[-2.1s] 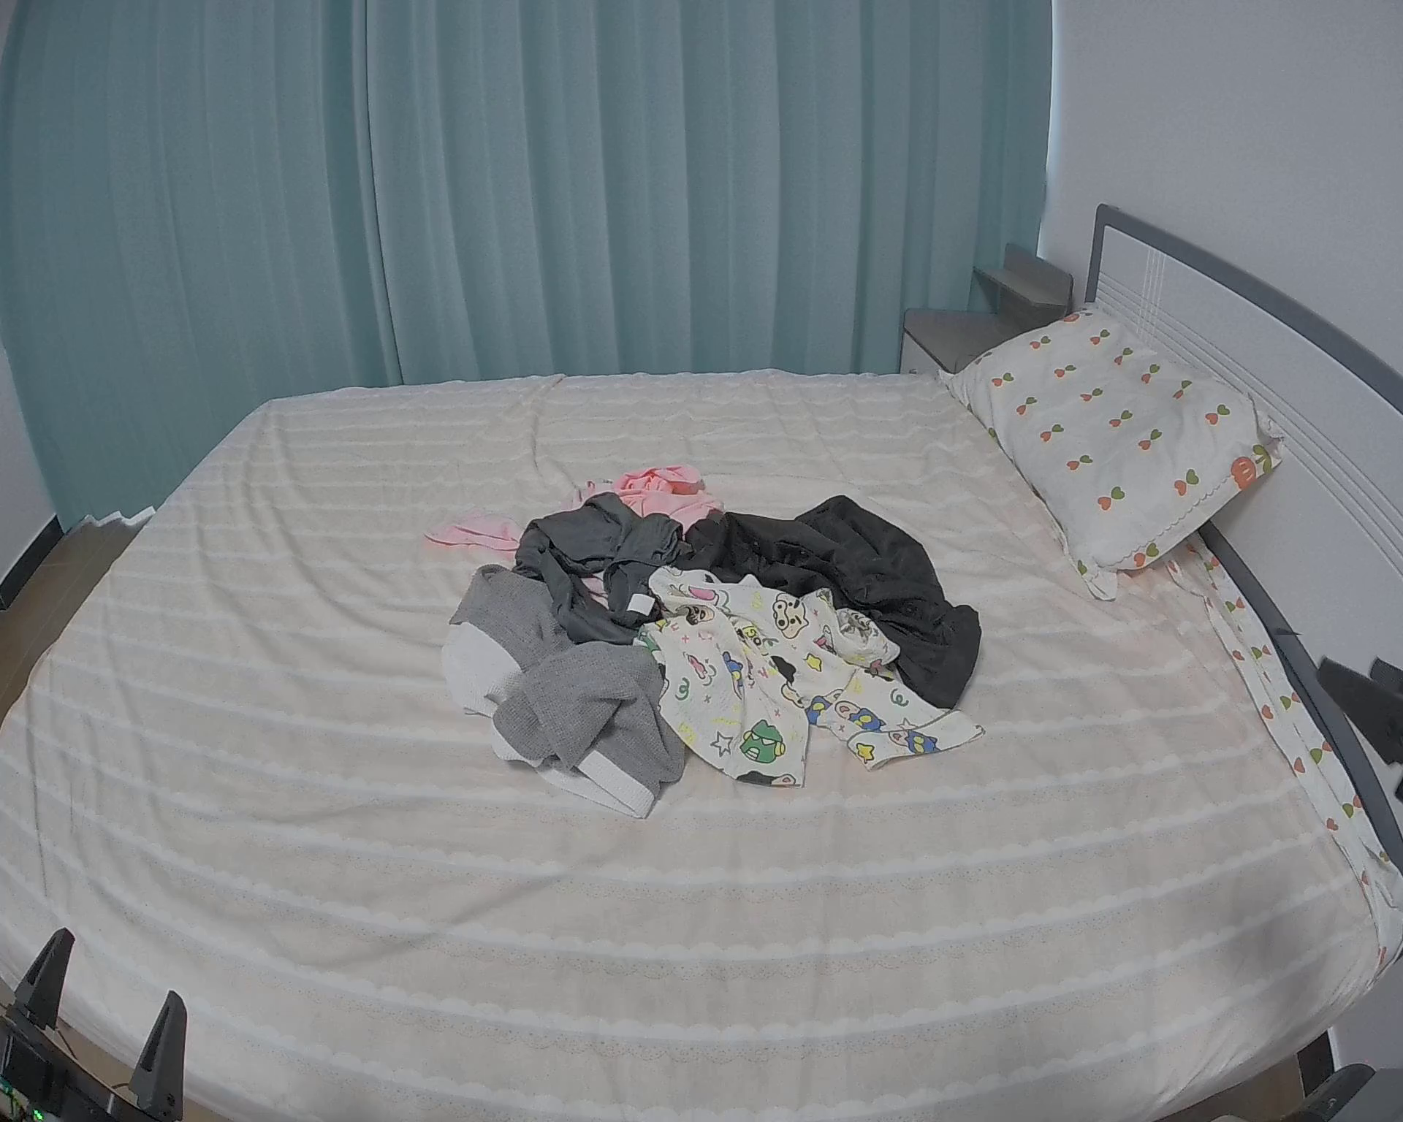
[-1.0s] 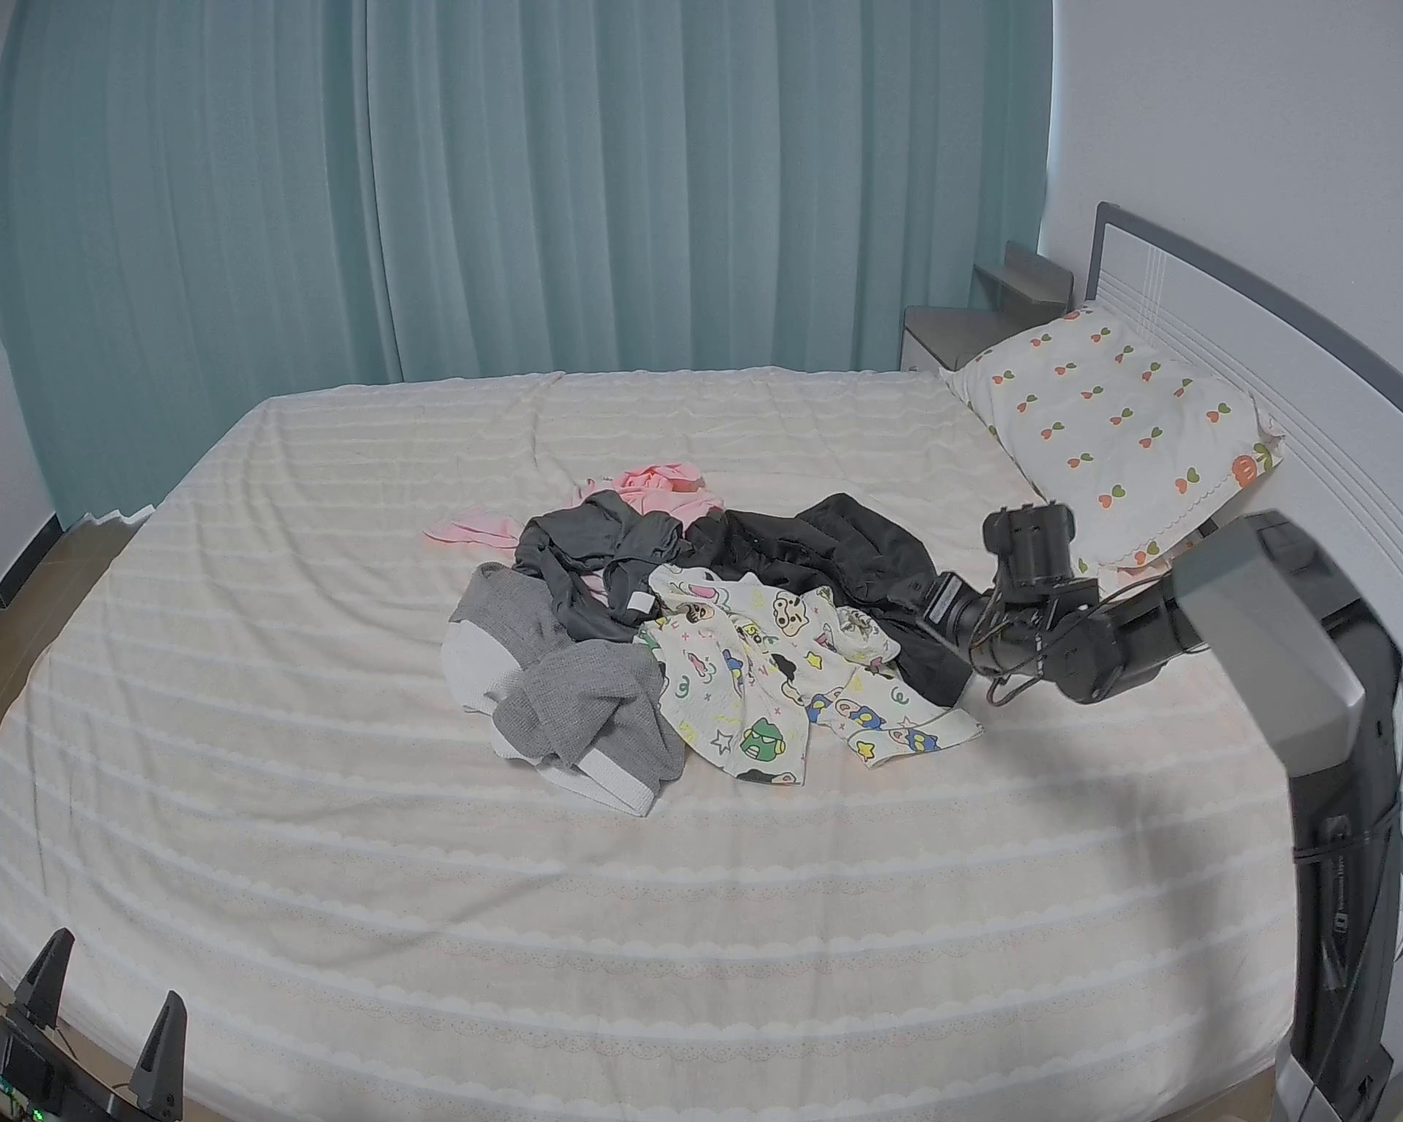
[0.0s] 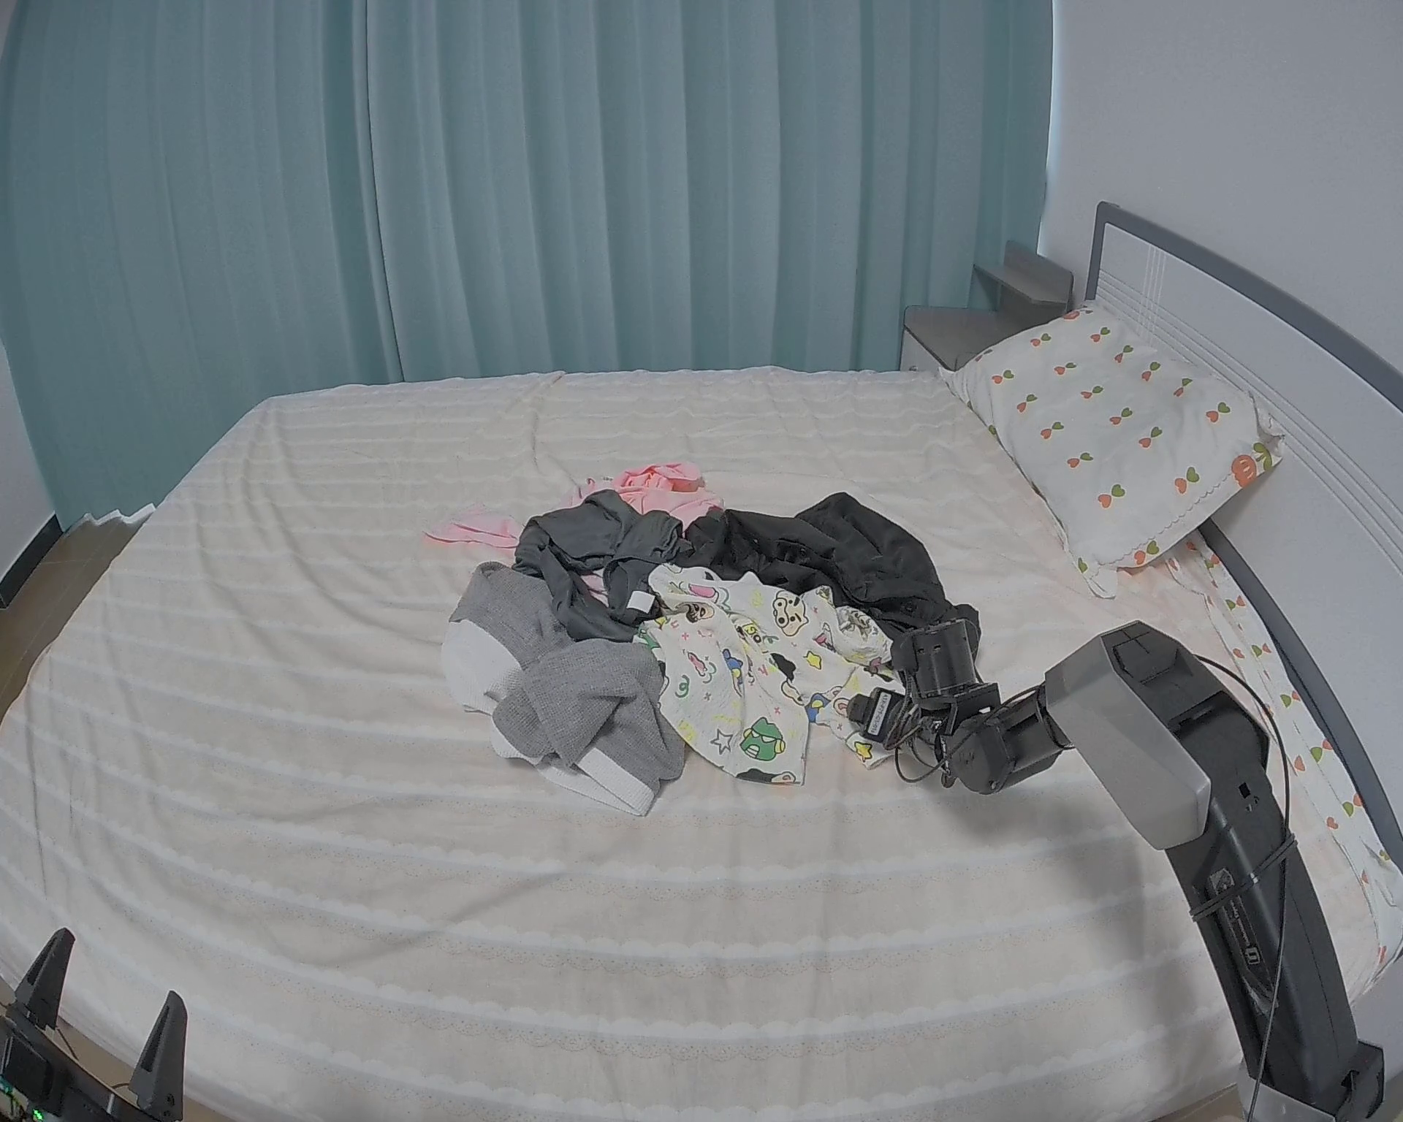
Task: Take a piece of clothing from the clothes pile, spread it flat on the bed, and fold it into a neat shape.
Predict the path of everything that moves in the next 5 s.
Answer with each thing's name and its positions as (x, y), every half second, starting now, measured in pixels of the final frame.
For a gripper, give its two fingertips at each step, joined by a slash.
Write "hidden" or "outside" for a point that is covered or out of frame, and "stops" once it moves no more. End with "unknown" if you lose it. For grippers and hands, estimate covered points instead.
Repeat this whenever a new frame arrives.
white cartoon-print shirt: (780, 671) (780, 671) (782, 674) (781, 678) (779, 678) (778, 675) (776, 673) (789, 675) (807, 697) (855, 699) (863, 705)
robot's left gripper: (73, 936)/(175, 995) (73, 936)/(175, 995) (73, 936)/(175, 995) (73, 936)/(175, 995) (73, 936)/(175, 995) (73, 936)/(175, 995) (73, 936)/(175, 995) (73, 936)/(175, 995) (73, 932)/(176, 996) (67, 788)/(158, 914) (347, 747)/(443, 854)
robot's right gripper: (854, 710)/(931, 733) (877, 730)/(883, 731) (901, 764)/(907, 764) (867, 732)/(936, 739) (856, 737)/(908, 739) (884, 722)/(889, 722) (894, 678)/(899, 679) (913, 714)/(918, 715) (967, 684)/(971, 685) (993, 588)/(996, 590) (929, 464)/(933, 468)

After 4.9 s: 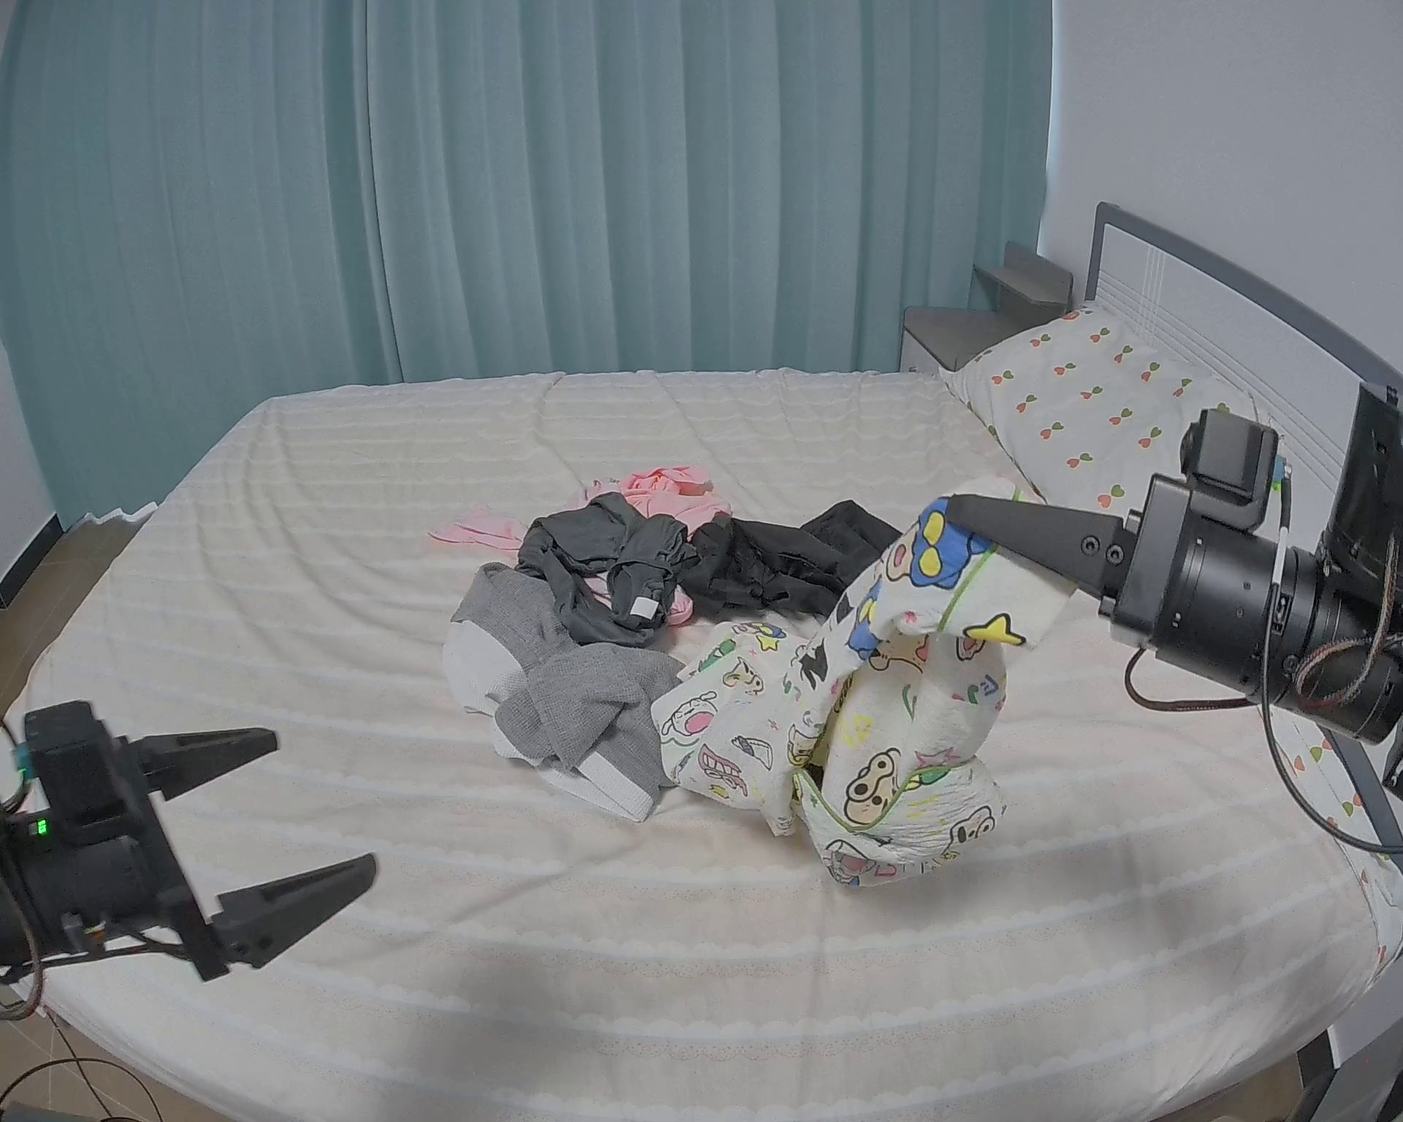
white cartoon-print shirt: (866, 706) (818, 683) (781, 671) (791, 692) (801, 712) (832, 731) (858, 679) (807, 588) (806, 696) (803, 751) (804, 739)
robot's left gripper: (304, 744)/(398, 858) (568, 817)/(672, 892) (590, 872)/(692, 921) (616, 862)/(713, 899) (669, 852)/(700, 859) (619, 773)/(624, 774) (543, 504)/(548, 503) (495, 455)/(501, 453) (509, 564)/(515, 563) (531, 594)/(537, 593) (522, 606)/(528, 605)
robot's right gripper: (943, 488)/(946, 492) (809, 351)/(814, 358) (763, 359)/(768, 367) (761, 382)/(766, 390) (790, 419)/(794, 426) (952, 477)/(956, 483) (1083, 393)/(1086, 399) (1100, 353)/(1102, 359) (1096, 483)/(1098, 488) (1075, 560)/(1078, 564) (1089, 540)/(1091, 544)

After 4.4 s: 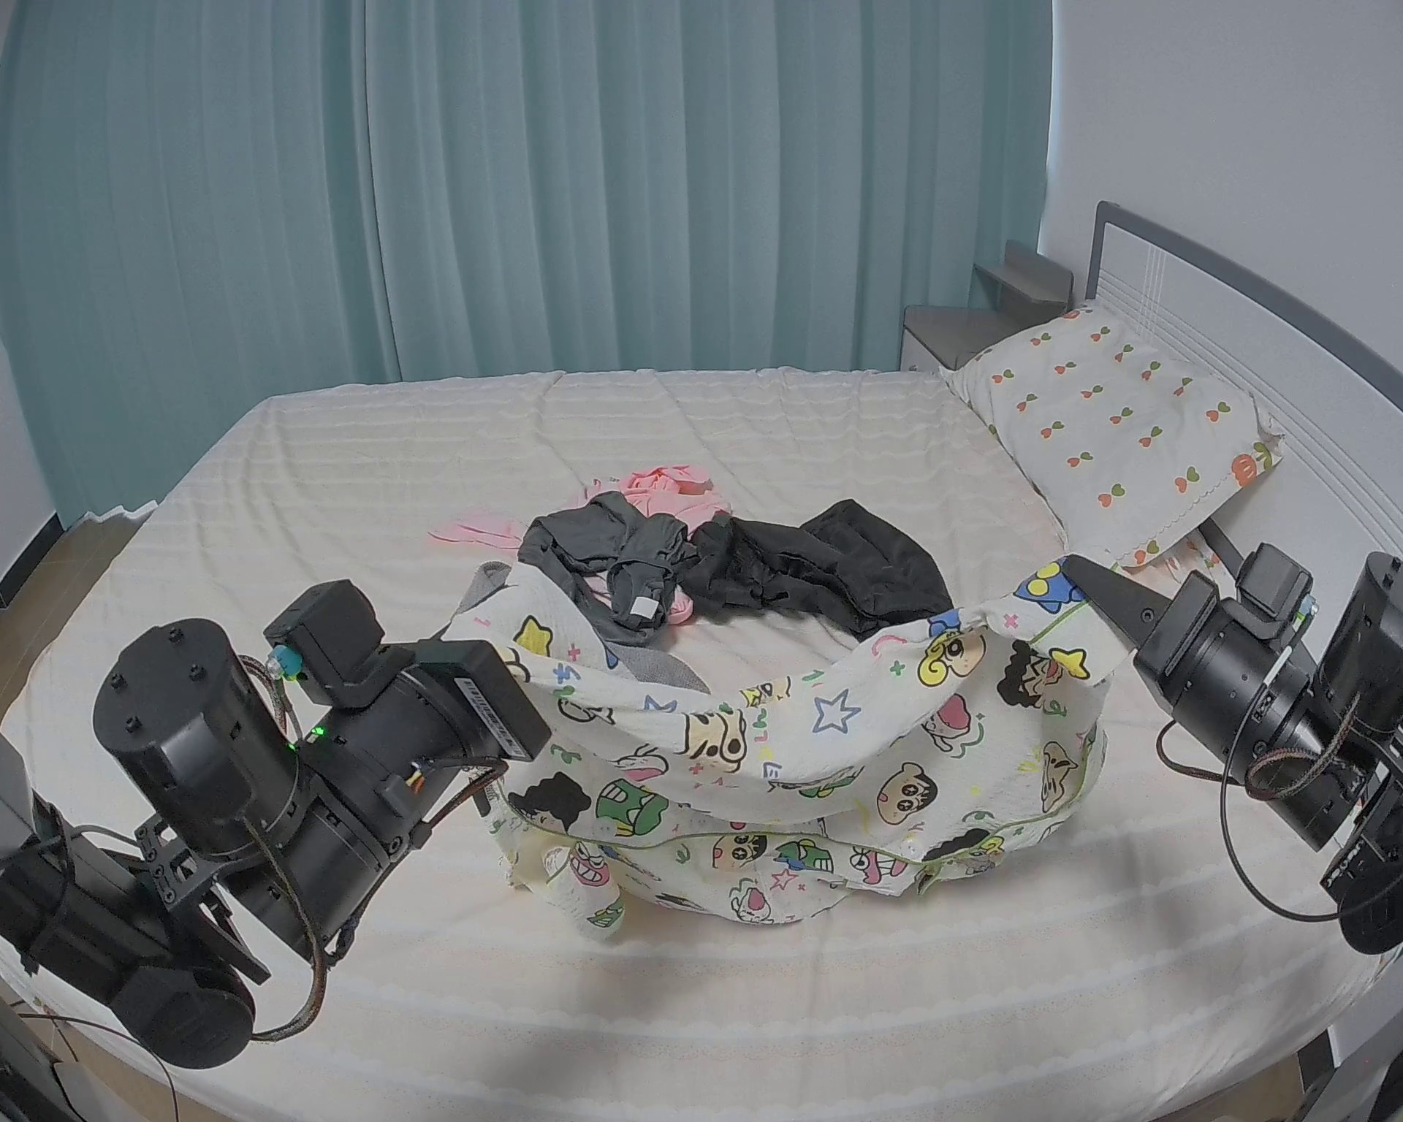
white cartoon-print shirt: (802, 754) (804, 742) (806, 730) (807, 724) (807, 727) (801, 728) (794, 728) (785, 732) (780, 732) (783, 732) (792, 739)
robot's left gripper: (529, 589)/(535, 589) (528, 606)/(534, 605) (514, 596)/(520, 595) (496, 585)/(502, 584) (475, 588)/(481, 587) (469, 587)/(475, 586) (446, 577)/(452, 576) (429, 594)/(435, 593) (424, 592)/(430, 591) (414, 586)/(420, 585) (376, 597)/(381, 596)
robot's right gripper: (1072, 566)/(1075, 569) (1085, 544)/(1087, 548) (1105, 525)/(1107, 529) (1114, 516)/(1116, 520) (1114, 519)/(1115, 523) (1115, 518)/(1117, 522) (1115, 517)/(1116, 521) (1110, 526)/(1112, 530) (1110, 526)/(1112, 530) (1121, 530)/(1122, 534) (1196, 542)/(1196, 544)

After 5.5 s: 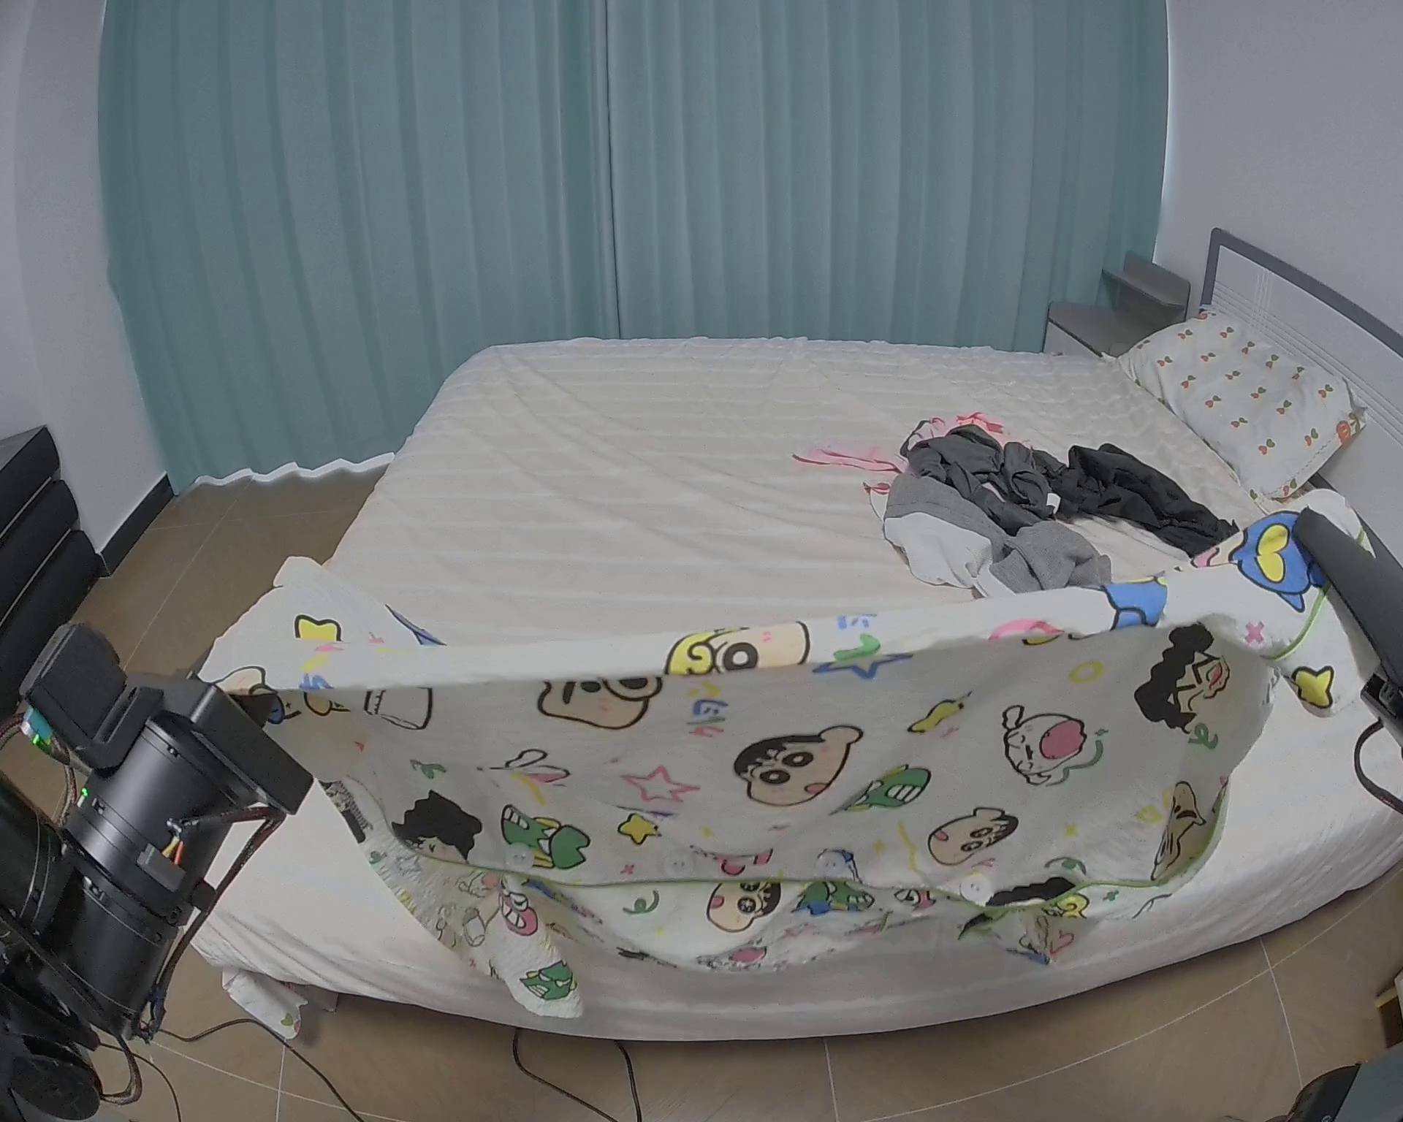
white cartoon-print shirt: (811, 758) (816, 793) (801, 790) (786, 786) (777, 794) (769, 826) (760, 829) (753, 834) (747, 850) stops
robot's left gripper: (299, 579)/(304, 579) (270, 567)/(275, 567) (296, 655)/(301, 656) (359, 623)/(365, 622) (444, 578)/(449, 577) (505, 617)/(509, 617) (513, 630)/(517, 630) (518, 636)/(522, 636) (510, 648)/(516, 648) (450, 635)/(533, 619) (385, 621)/(463, 599)
robot's right gripper: (1312, 520)/(1310, 521) (1365, 482)/(1362, 484) (1295, 545)/(1295, 547) (1212, 516)/(1215, 518) (1136, 492)/(1140, 494) (1044, 533)/(1049, 535) (992, 535)/(997, 537) (954, 545)/(958, 547) (933, 576)/(947, 580) (895, 562)/(962, 600) (940, 620)/(1004, 666)

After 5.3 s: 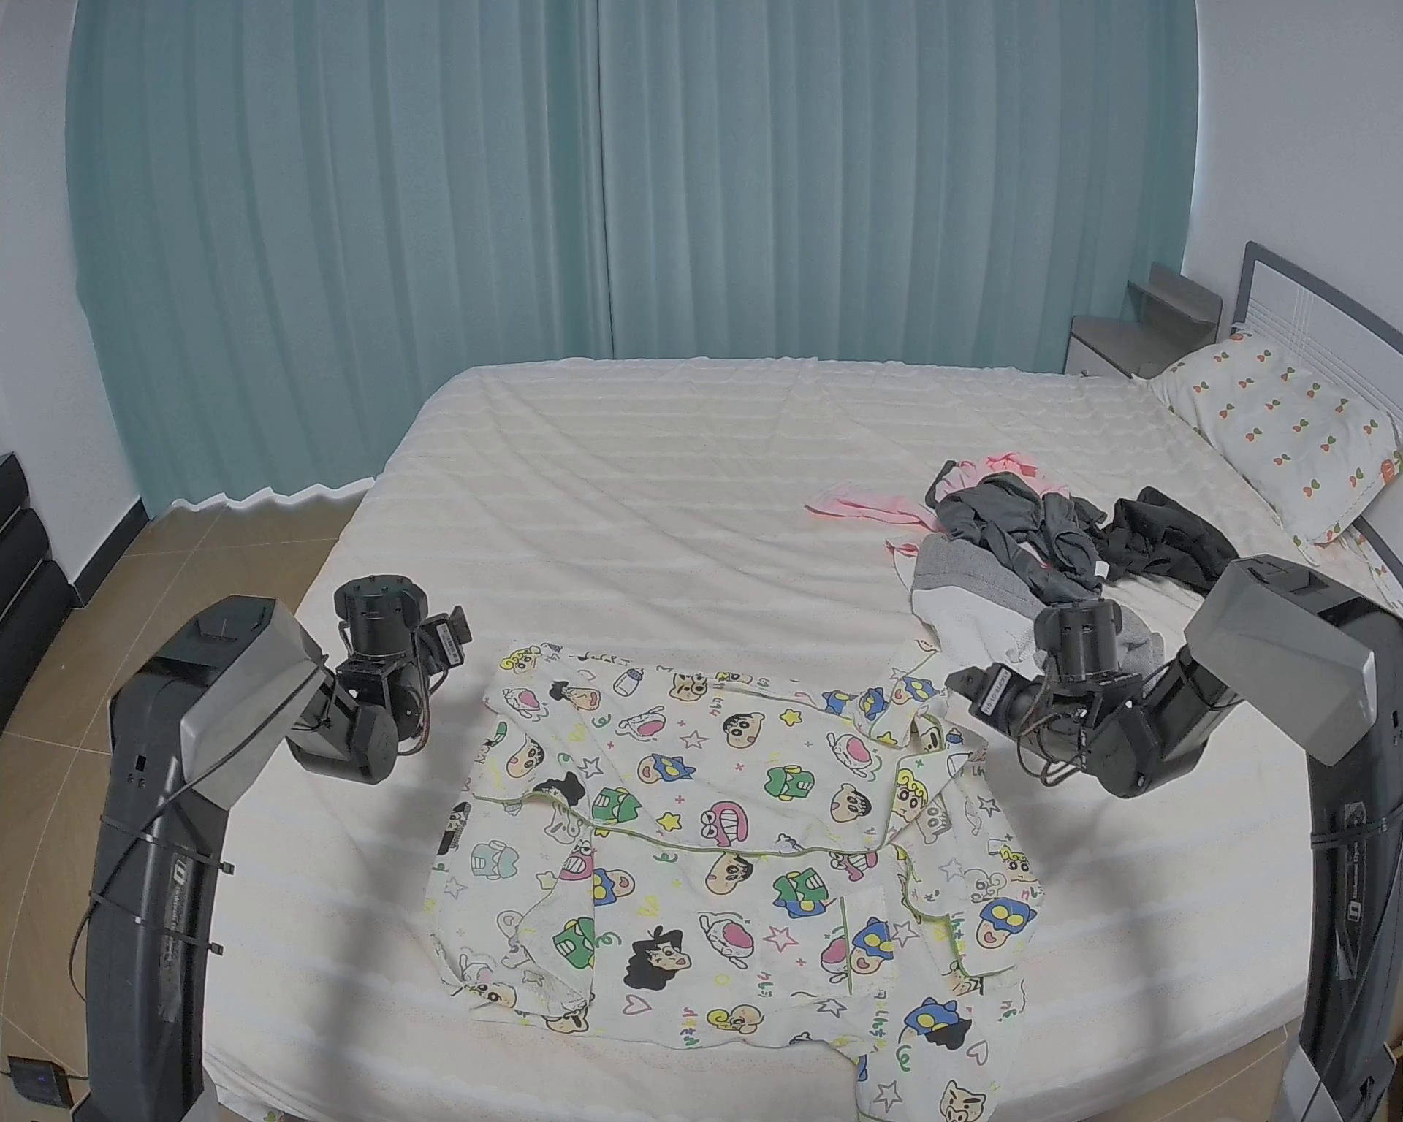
white cartoon-print shirt: (741, 859) (741, 859) (741, 859) (741, 859) (744, 859) (753, 858) (766, 857) (780, 857) stops
robot's left gripper: (374, 653)/(450, 625) (361, 742)/(430, 690) (363, 793)/(420, 729) (374, 826)/(436, 766) (374, 828)/(436, 768) (374, 831)/(435, 771) (377, 835)/(440, 776) (385, 852)/(451, 795) (415, 879)/(485, 826) (464, 910)/(541, 862) (521, 972)/(608, 937)
robot's right gripper: (960, 692)/(1027, 733) (983, 766)/(1052, 799) (981, 819)/(1055, 841) (1000, 829)/(1015, 832) (1012, 824)/(1015, 824) (1049, 809)/(1053, 810) (1087, 800)/(1090, 801) (1116, 786)/(1119, 787) (1119, 779)/(1125, 782) (1058, 745)/(1123, 792) (1023, 763)/(1086, 813)

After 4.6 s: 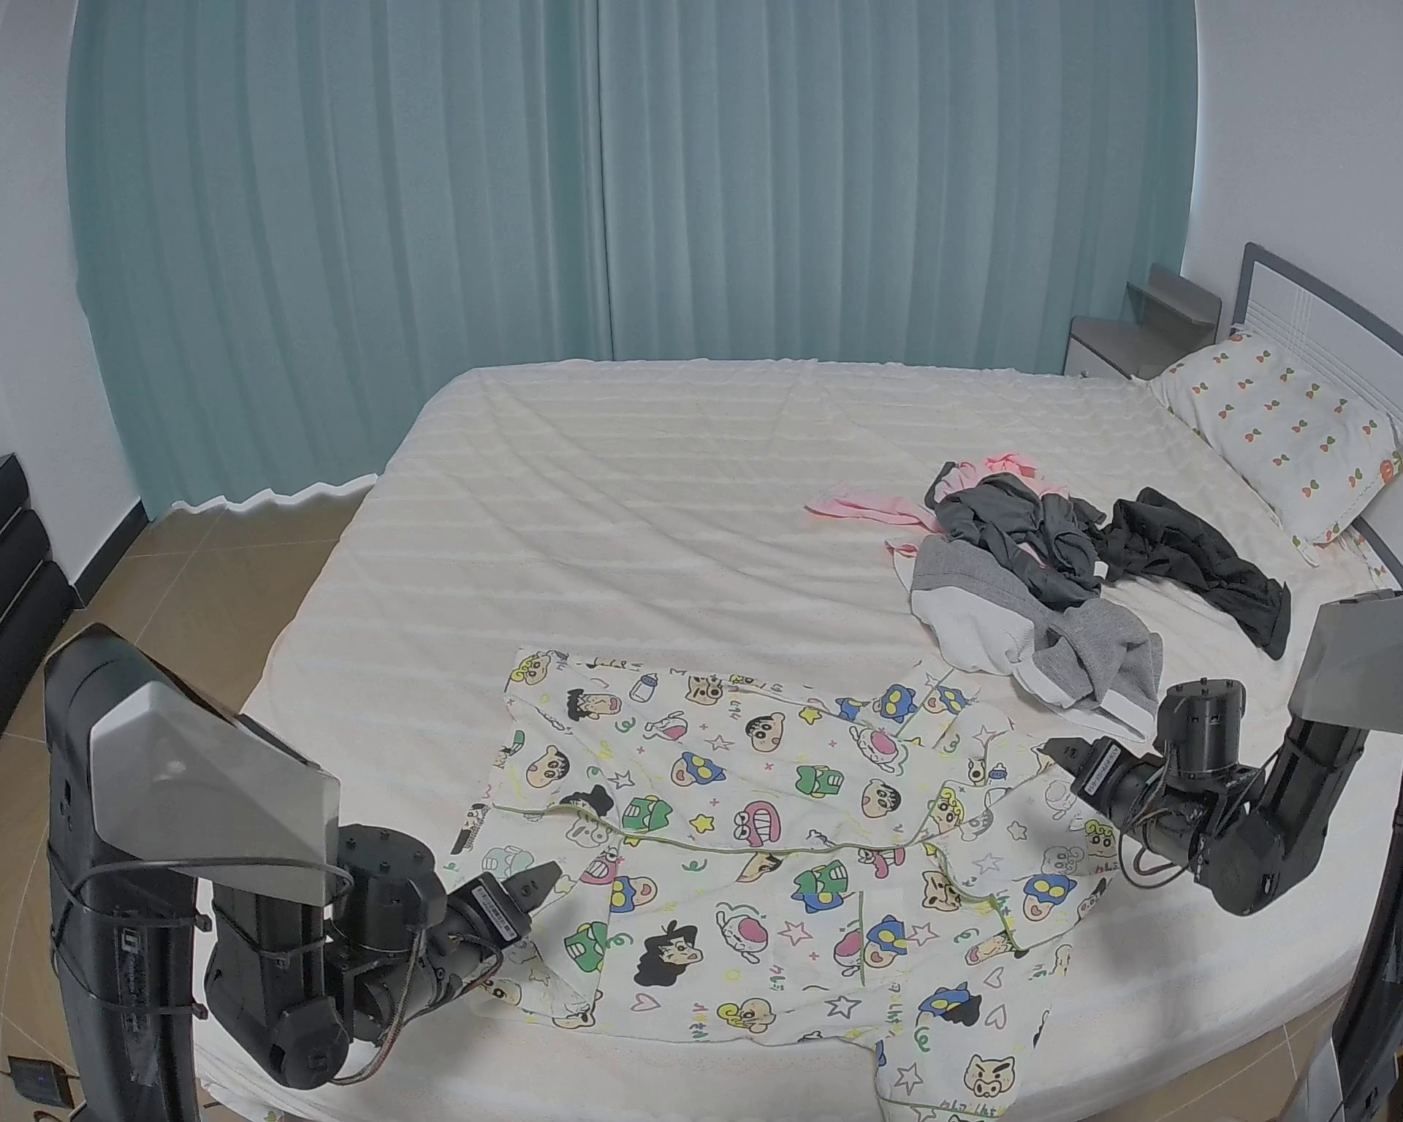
robot's left gripper: (477, 920)/(556, 875) (525, 978)/(613, 944) (553, 965)/(643, 933) (572, 944)/(603, 934) (522, 900)/(526, 898) (484, 803)/(488, 802) (468, 795)/(471, 794) (423, 808)/(494, 775) (390, 848)/(449, 792) (409, 875)/(455, 809) (425, 898)/(468, 831)
robot's right gripper: (1046, 744)/(1109, 795) (1023, 761)/(1085, 811) (1021, 758)/(1083, 807) (1023, 758)/(1085, 807) (1023, 758)/(1085, 807) (1022, 760)/(1084, 809) (1022, 762)/(1084, 810) (1022, 766)/(1085, 814) (1022, 757)/(1084, 806) (968, 658)/(1031, 713) (907, 687)/(974, 735)

